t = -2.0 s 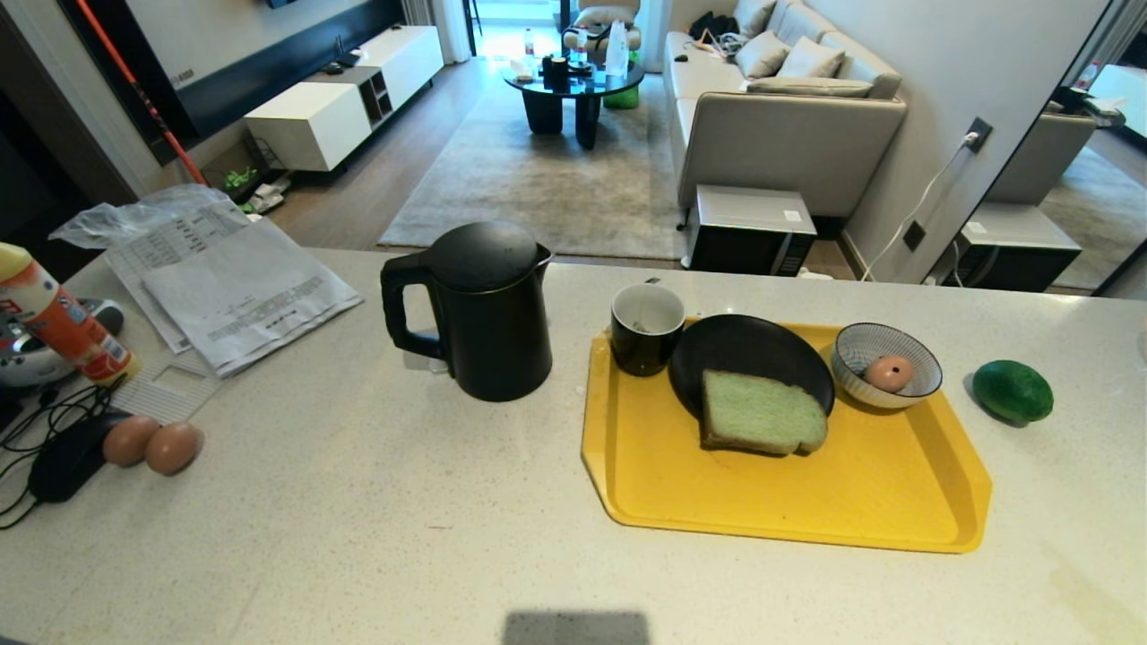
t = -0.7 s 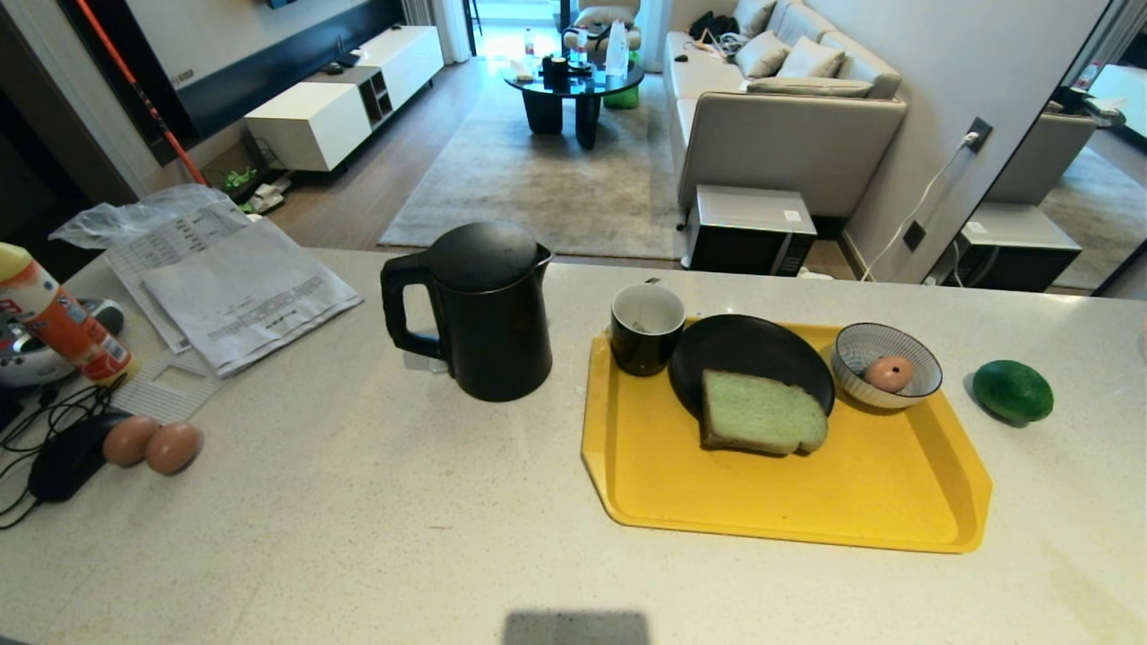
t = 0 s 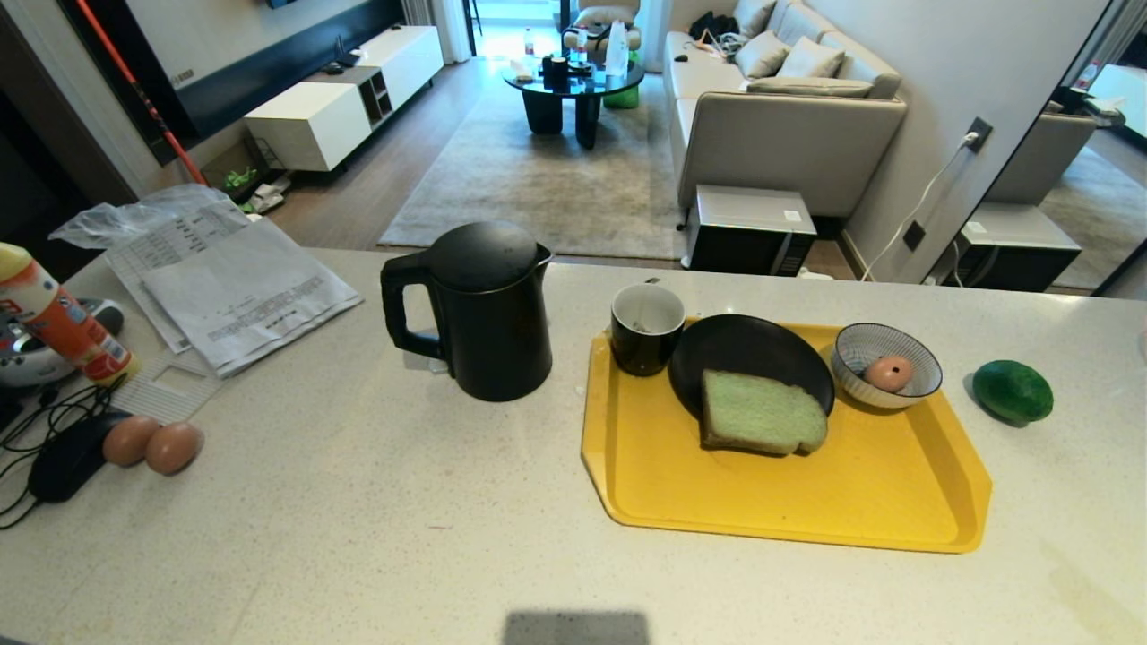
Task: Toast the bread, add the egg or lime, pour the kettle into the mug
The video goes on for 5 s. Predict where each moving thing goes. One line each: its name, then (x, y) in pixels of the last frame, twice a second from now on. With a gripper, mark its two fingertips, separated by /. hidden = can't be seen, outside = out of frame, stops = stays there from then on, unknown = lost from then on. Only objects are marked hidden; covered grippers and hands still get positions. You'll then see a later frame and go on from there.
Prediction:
robot's right gripper: outside outside (1068, 488)/(1069, 489) (964, 464)/(973, 474) (913, 419)/(950, 466) (896, 408)/(941, 472) (873, 422)/(923, 484) (850, 419)/(900, 480) (824, 417)/(873, 475) (813, 422)/(862, 479) (805, 412)/(850, 470)

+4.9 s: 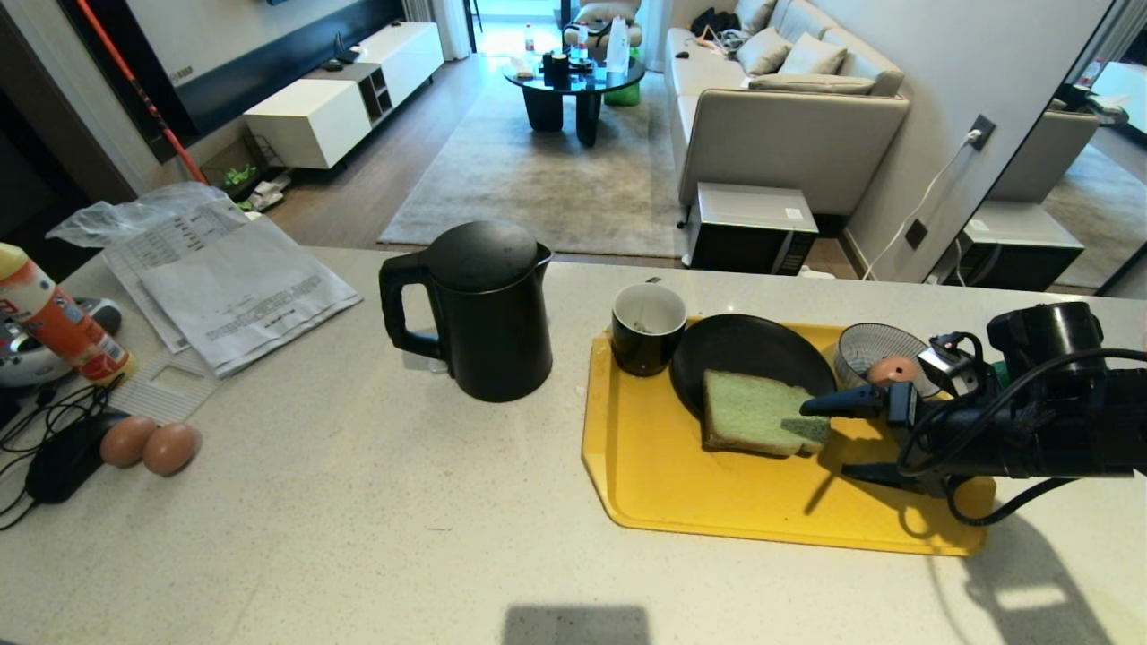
green slice of bread: (763, 414) (763, 414) (763, 414) (763, 414) (763, 414) (763, 414) (757, 411) (751, 409) (764, 408) (780, 402) (817, 368)
robot's right gripper: (805, 413)/(851, 472) (801, 410)/(845, 468) (797, 397)/(837, 459) (794, 397)/(834, 459) (792, 395)/(832, 456) (791, 392)/(831, 453) (800, 413)/(819, 441) (810, 429)/(812, 431) (823, 414)/(824, 416) (840, 396)/(841, 397) (879, 360)/(880, 363)

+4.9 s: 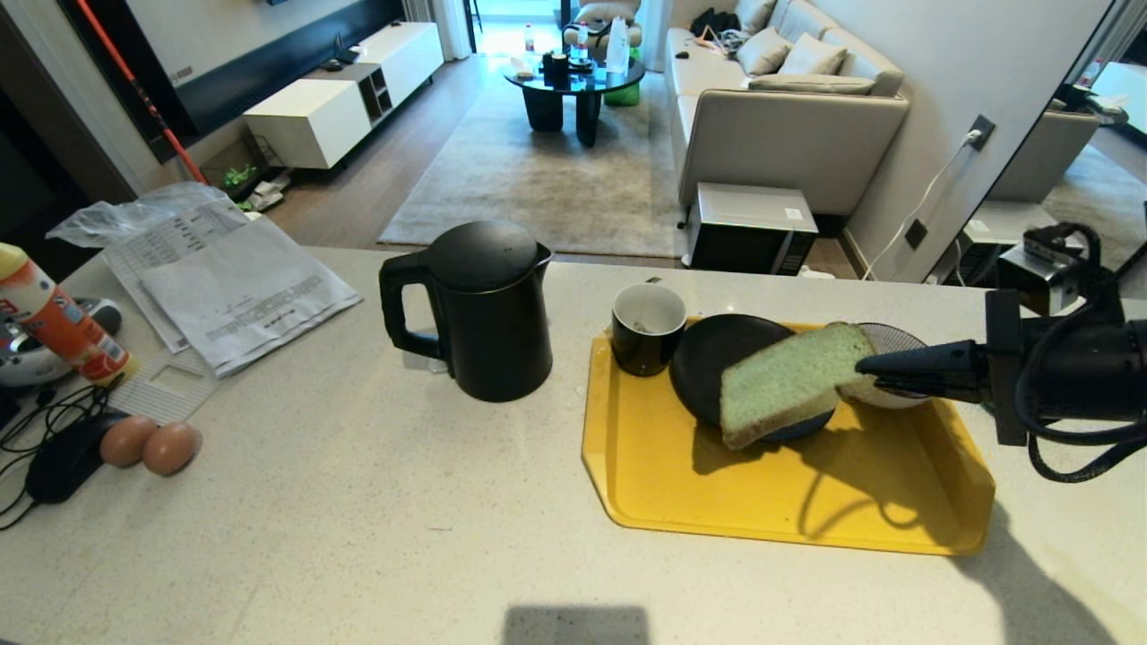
green slice of bread: (794, 380) (881, 337) (976, 305) (1060, 310) (1097, 326) (1107, 322) (1109, 312) (1104, 301) (1100, 297) (1102, 288) (1108, 283)
robot's right gripper: (864, 372)/(865, 374) (950, 332)/(951, 334) (1076, 304)/(1078, 305) outside outside outside outside outside outside outside outside

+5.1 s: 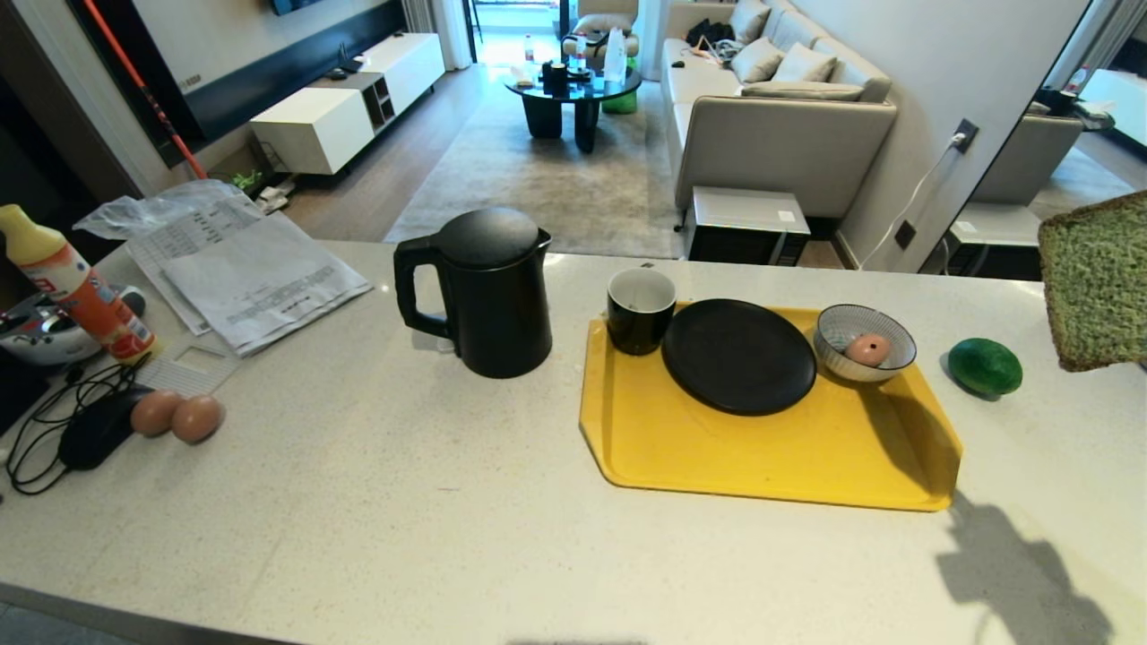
green slice of bread: (1109, 281) (1111, 276) (1113, 269) (1115, 275) (1120, 294) (1123, 306) stops

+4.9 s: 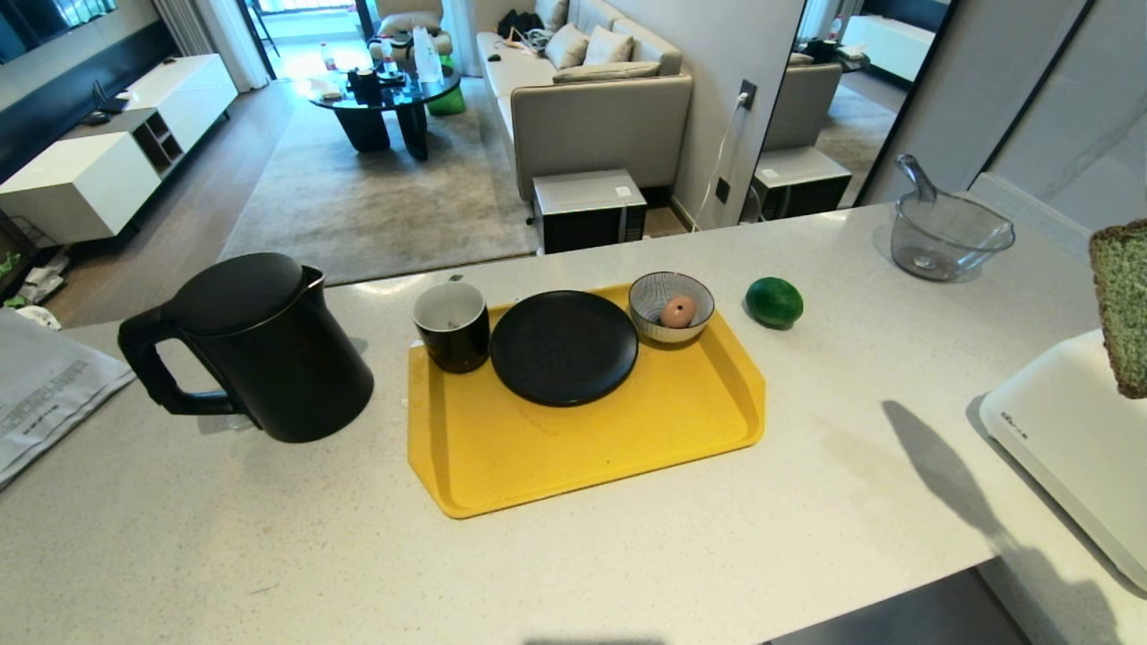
green slice of bread: (1127, 306) (1129, 303) (1129, 303) (1129, 303) (1129, 303) (1129, 303) (1129, 305) (1124, 320) (1118, 329) stops

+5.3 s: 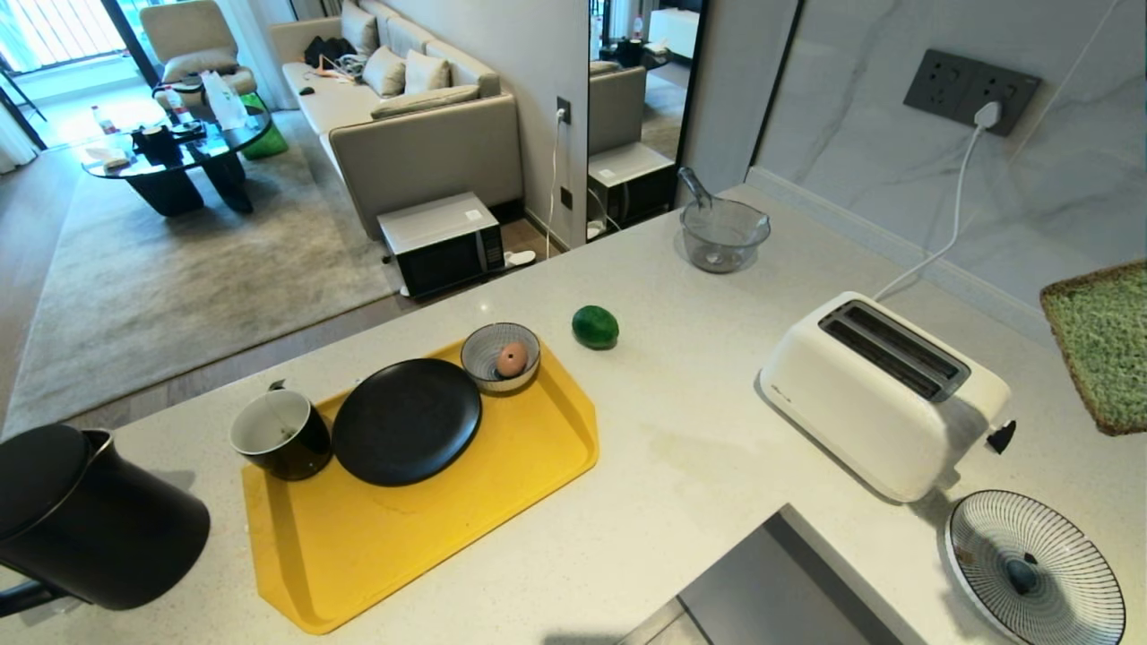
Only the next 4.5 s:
green slice of bread: (1108, 344) (1099, 289) (1087, 277) (1072, 278) (1057, 300) (1012, 315) (969, 323) (962, 333) (955, 341) (952, 347)
robot's right gripper: outside outside outside outside outside (1081, 314)/(1083, 313) (1042, 320)/(1044, 319) (1041, 322)/(1043, 321) (1025, 333)/(1026, 332) (1019, 337)/(1020, 336)

